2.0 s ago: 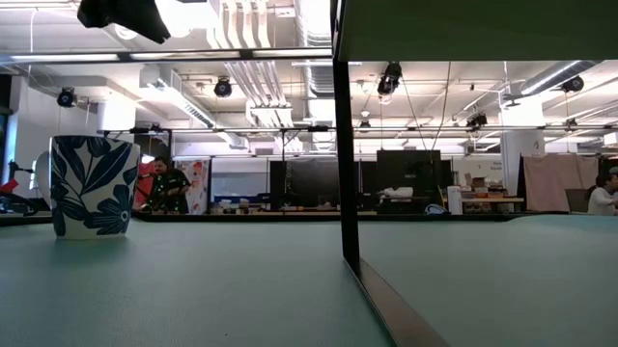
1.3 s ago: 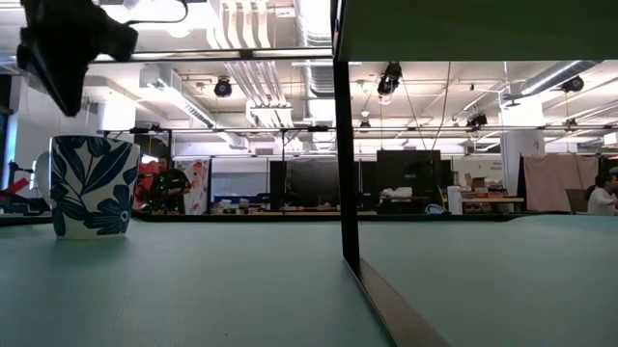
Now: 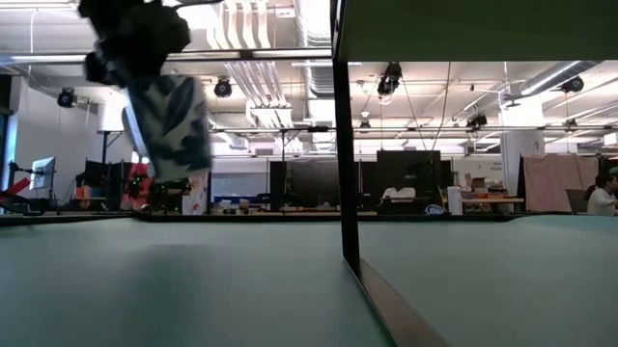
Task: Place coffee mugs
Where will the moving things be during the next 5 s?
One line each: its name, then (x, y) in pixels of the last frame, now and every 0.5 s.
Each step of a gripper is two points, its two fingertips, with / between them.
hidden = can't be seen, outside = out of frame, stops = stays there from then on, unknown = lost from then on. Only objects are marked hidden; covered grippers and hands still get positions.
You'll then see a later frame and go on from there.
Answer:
blue floral mug: (171, 127) (274, 83) (314, 54) (329, 42) (334, 46) (343, 69) (340, 113) (327, 162) (319, 183) stops
robot's left gripper: (161, 117)/(161, 117) (254, 71)/(254, 71) (290, 46)/(290, 46) (305, 31)/(306, 31) (312, 25)/(312, 25) (323, 42)/(323, 42) (324, 92)/(325, 92) (311, 142)/(312, 142) (309, 153)/(313, 152) (297, 118)/(303, 114) (225, 81)/(226, 77)
robot's right gripper: outside outside outside (323, 6)/(334, 14) (336, 17)/(337, 18) (340, 24)/(344, 27) (369, 37)/(377, 42) (375, 44)/(382, 49) (374, 45)/(381, 49) (375, 58)/(381, 62) (355, 116)/(363, 121)

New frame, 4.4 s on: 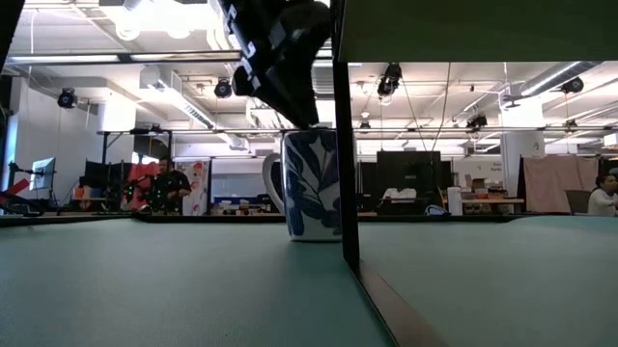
blue floral mug: (317, 185) (317, 185) (317, 185) (317, 185) (325, 166) (351, 112) (388, 35) hidden hidden hidden hidden
robot's left gripper: (305, 128)/(312, 123) (242, 87)/(245, 83) (194, 39)/(194, 31) (183, 18)/(182, 10) (169, 13)/(168, 5) (164, 12)/(164, 4) (162, 27)/(164, 20) (175, 30)/(178, 22) (185, 22)/(189, 12) stops
robot's right gripper: (375, 51)/(381, 55) (359, 103)/(366, 107) (324, 143)/(334, 149) (322, 172)/(332, 177) (326, 180)/(327, 180) (363, 124)/(363, 125) (391, 38)/(392, 40) outside outside outside outside

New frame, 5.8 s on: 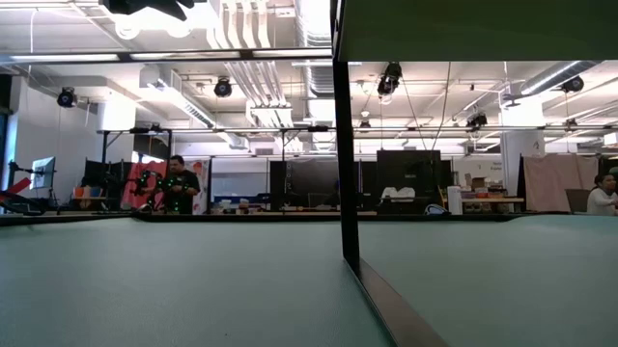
red and white mug: hidden hidden hidden hidden hidden hidden hidden (60, 94) (247, 154) (246, 170) (246, 186)
robot's left gripper: (187, 20)/(191, 11) (184, 18)/(188, 7) (101, 11)/outside outside outside outside outside (82, 89)/(82, 89) (227, 140)/(227, 140) (242, 163)/(242, 163) (227, 183)/(227, 182)
robot's right gripper: outside outside outside outside outside outside outside outside outside (349, 21)/(354, 27) (287, 92)/(293, 97)

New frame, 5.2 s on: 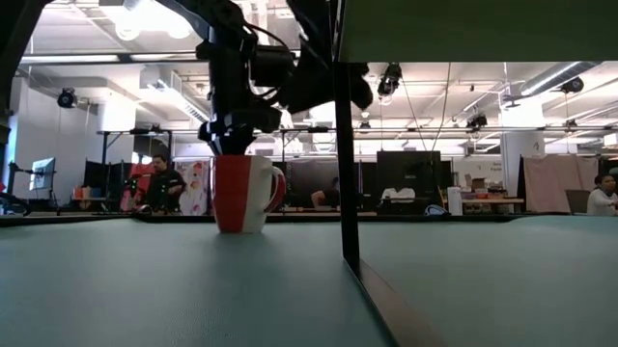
red and white mug: (245, 193) (245, 190) (242, 180) (242, 193) (241, 193) (241, 193) (241, 193) (241, 193) (241, 193) (241, 193) (235, 190)
robot's left gripper: (233, 182)/(233, 182) (234, 182)/(235, 182) (237, 159)/(238, 158) (234, 183)/(234, 182) (241, 173)/(244, 171) (242, 152)/(245, 147) (234, 130)/(236, 124) (206, 92)/(208, 86) (181, 68)/(183, 61) (166, 66)/(169, 60) (161, 63)/(163, 56)
robot's right gripper: (281, 112)/(287, 117) (282, 145)/(288, 149) (282, 154)/(288, 157) (280, 152)/(286, 155) (280, 152)/(287, 156) (260, 164)/(267, 169) (250, 166)/(257, 171) (250, 161)/(258, 166) (270, 162)/(278, 169) (268, 167)/(276, 173) (247, 184)/(252, 186)

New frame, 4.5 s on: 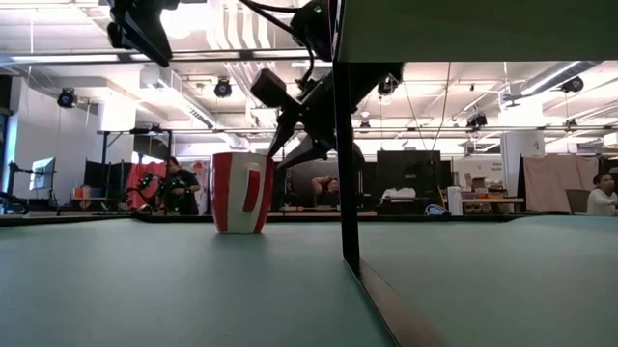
red and white mug: (241, 193) (235, 190) (251, 155) (297, 70) (340, 8) hidden hidden hidden hidden hidden hidden
robot's left gripper: (166, 66)/(169, 60) (161, 63)/(163, 56) (150, 60)/(154, 54) (128, 87)/(133, 81) (133, 84)/(140, 77) (148, 77)/(155, 69) (154, 78)/(162, 70) (160, 84)/(168, 76) stops
robot's right gripper: (268, 167)/(276, 173) (247, 184)/(252, 186) (256, 154)/(257, 154) (299, 93)/(300, 94) (343, 13)/(343, 13) outside outside outside outside outside outside

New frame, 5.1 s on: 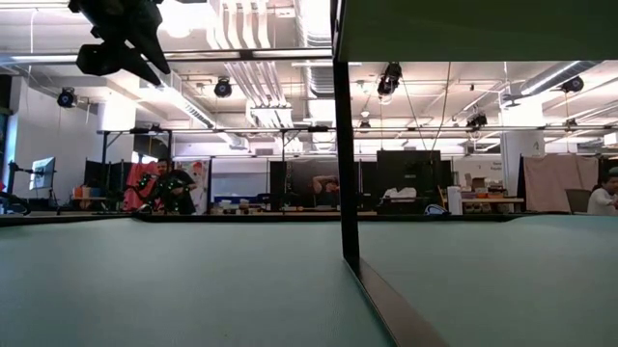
robot's left gripper: (159, 83)/(166, 74) (159, 82)/(166, 74) (159, 81)/(166, 72) (158, 82)/(165, 73) (158, 82)/(165, 73) (157, 82)/(163, 73) (155, 74)/(162, 63) (81, 32)/(82, 9) outside outside outside

